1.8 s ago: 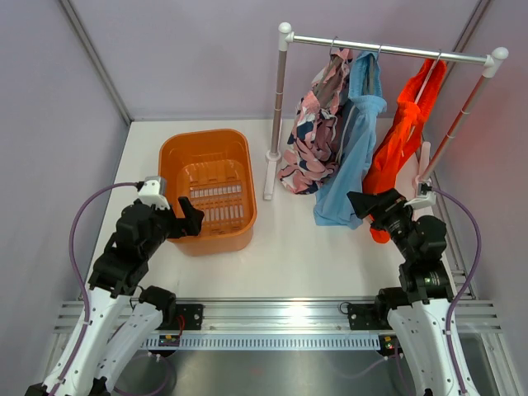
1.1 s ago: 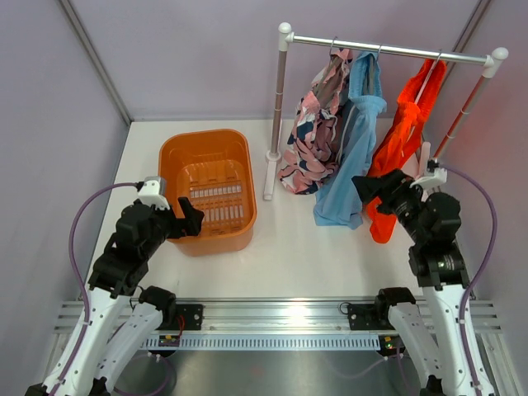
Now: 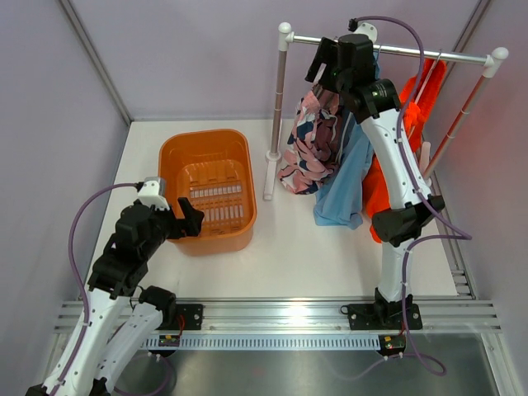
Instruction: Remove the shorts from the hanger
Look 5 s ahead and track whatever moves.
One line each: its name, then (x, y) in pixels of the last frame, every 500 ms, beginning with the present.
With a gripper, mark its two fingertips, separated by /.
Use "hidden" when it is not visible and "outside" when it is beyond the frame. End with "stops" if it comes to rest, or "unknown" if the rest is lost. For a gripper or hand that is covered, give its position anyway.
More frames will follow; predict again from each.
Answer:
pink patterned shorts: (314, 132) (314, 132) (314, 132) (317, 131) (318, 129) (319, 125) (321, 137) (324, 166) (321, 193) (318, 207) (316, 208)
grey hanger: (332, 81) (332, 81) (332, 81) (334, 81) (335, 82) (336, 80) (339, 91) (339, 121) (326, 157) (319, 174) (318, 174)
robot's left gripper: (174, 213)/(203, 213) (174, 213)/(203, 213) (176, 214)/(204, 214) (177, 214)/(205, 214) (177, 214)/(205, 214) (177, 214)/(205, 214) (178, 214)/(206, 214) (180, 214)/(208, 215) (207, 170)/(233, 178) (260, 154)/(294, 161) (265, 154)/(298, 160)
robot's right gripper: (311, 70)/(337, 79) (319, 66)/(339, 72) (323, 68)/(336, 71) (327, 69)/(333, 70) (328, 74)/(332, 75) (332, 74)/(332, 74) (338, 74)/(338, 74) (334, 123)/(334, 123) (321, 169)/(321, 169) (317, 174)/(317, 174) (313, 176)/(313, 176)

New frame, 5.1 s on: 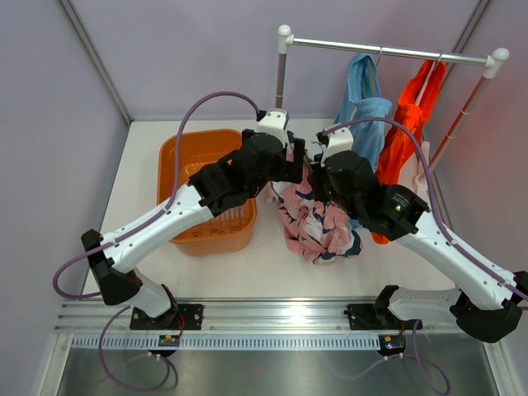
robot's left gripper: (268, 155)/(301, 162) (270, 156)/(299, 161) (267, 156)/(296, 160) (270, 153)/(299, 157) (281, 168)/(308, 172) (277, 165)/(304, 169) (284, 165)/(310, 169) (288, 168)/(315, 170) (288, 167)/(314, 169) (292, 162)/(317, 164) (303, 157)/(313, 157)

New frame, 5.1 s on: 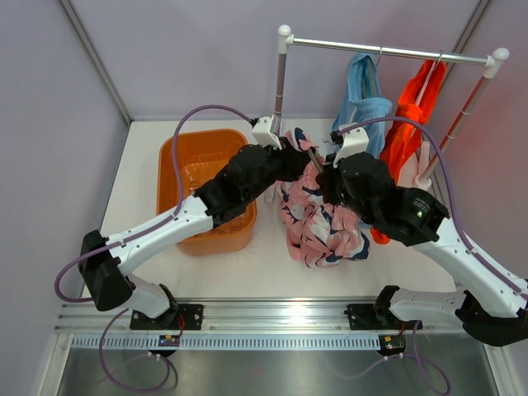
pink patterned shorts: (319, 207) (319, 207) (314, 205) (322, 220) (331, 243) (322, 263) (221, 164) (208, 175) (206, 198) stops
grey hanger: (325, 176) (323, 177) (324, 178) (331, 156) (336, 126) (342, 121) (369, 136) (364, 149) (359, 162) (355, 171) (342, 177)
robot's left gripper: (306, 155)/(308, 155) (291, 141)/(291, 141) (280, 135)/(280, 135) (303, 167)/(303, 167) (325, 206)/(325, 206) (316, 202)/(316, 202) (177, 47)/(177, 47) (141, 22)/(141, 22) (208, 126)/(208, 126) (224, 167)/(225, 166) (213, 179)/(237, 170)
robot's right gripper: (320, 177)/(320, 177) (317, 179)/(317, 179) (322, 178)/(322, 178) (331, 161)/(331, 161) (339, 124)/(339, 124) (345, 109)/(345, 109) (375, 122)/(375, 122) (364, 138)/(364, 138) (361, 150)/(361, 150) (357, 158)/(357, 158) (340, 163)/(340, 163)

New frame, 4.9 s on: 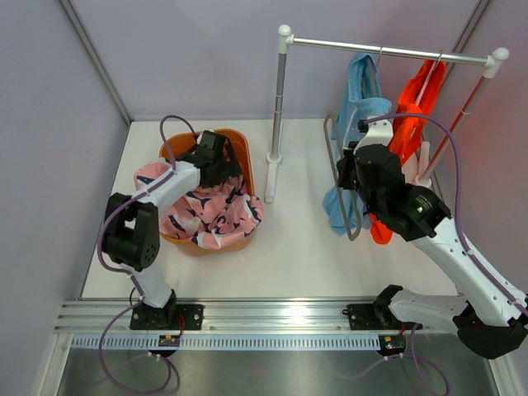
grey hanger: (343, 177) (334, 150) (326, 119) (320, 91) (320, 90) (320, 88) (320, 87) stops
robot's left gripper: (215, 182)/(237, 173) (197, 148)/(224, 138) (181, 157)/(209, 156) (184, 174)/(213, 176) (184, 177)/(213, 179) (186, 177)/(214, 180) (186, 178)/(215, 181) stops
robot's right gripper: (342, 163)/(342, 163) (327, 150)/(327, 150) (329, 107)/(329, 107) (317, 77)/(317, 77) (316, 69)/(316, 69) (314, 74)/(316, 74) (320, 71)/(330, 71) (351, 61)/(364, 62) (376, 69)/(387, 71) (365, 73)/(376, 74) (366, 74)/(371, 75)

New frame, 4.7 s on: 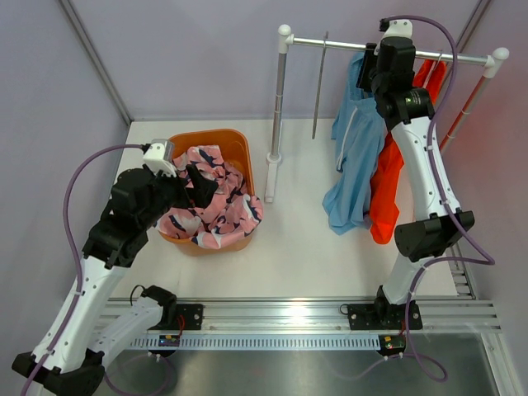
light blue shorts: (358, 150) (357, 149) (356, 149) (356, 164) (356, 183) (356, 208) (359, 234) (360, 246) (358, 243) (357, 240) (358, 238)
grey hanger: hidden hidden (367, 87) (364, 109) (361, 137) (356, 169) (361, 198) (365, 210) (366, 208) (367, 206) (369, 203)
robot's left gripper: (189, 180)/(217, 183) (189, 182)/(217, 184) (189, 182)/(218, 184) (190, 182)/(218, 185) (199, 180)/(226, 185) (259, 181)/(288, 199) (305, 170)/(338, 186) (315, 172)/(347, 188) (328, 175)/(339, 180) (338, 161)/(338, 161) (337, 165)/(337, 165)
robot's right gripper: (364, 73)/(375, 74) (369, 75)/(369, 75) (369, 77)/(369, 77) (377, 74)/(377, 74) (370, 102)/(370, 102) (359, 157)/(359, 157) (364, 199)/(364, 199) (363, 199)/(363, 199) (362, 199)/(362, 199) (366, 199)/(366, 199) (373, 198)/(373, 198)

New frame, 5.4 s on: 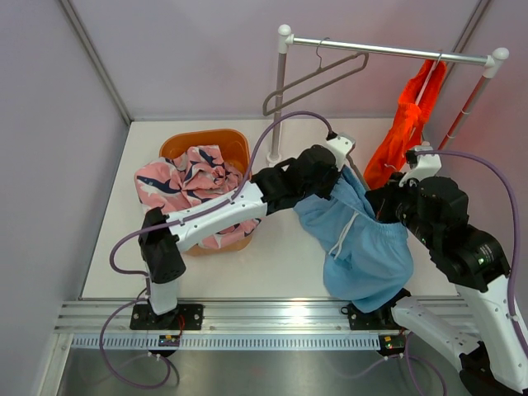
light blue shorts: (360, 238) (365, 243) (358, 275) (338, 284) (269, 180) (157, 164) (163, 177) (182, 190) (195, 200) stops
grey hanger: (371, 200) (373, 183) (372, 166) (370, 153) (372, 152) (373, 157) (372, 162) (372, 168) (370, 166) (368, 139) (366, 112)
robot's left gripper: (334, 181)/(334, 181) (343, 191)/(343, 191) (357, 235)/(357, 235) (344, 254)/(344, 254) (208, 65)/(208, 65) (117, 47)/(117, 47) (224, 103)/(224, 103) (183, 127)/(184, 127) (196, 182)/(220, 173) (186, 155)/(215, 148) (178, 171)/(208, 174)
robot's right gripper: (370, 193)/(370, 193) (376, 175)/(376, 175) (381, 153)/(381, 153) (374, 126)/(374, 126) (377, 127)/(377, 127) (377, 132)/(377, 132) (381, 138)/(381, 138) (376, 146)/(376, 146) (372, 146)/(372, 146) (378, 120)/(378, 120) (369, 91)/(369, 91)

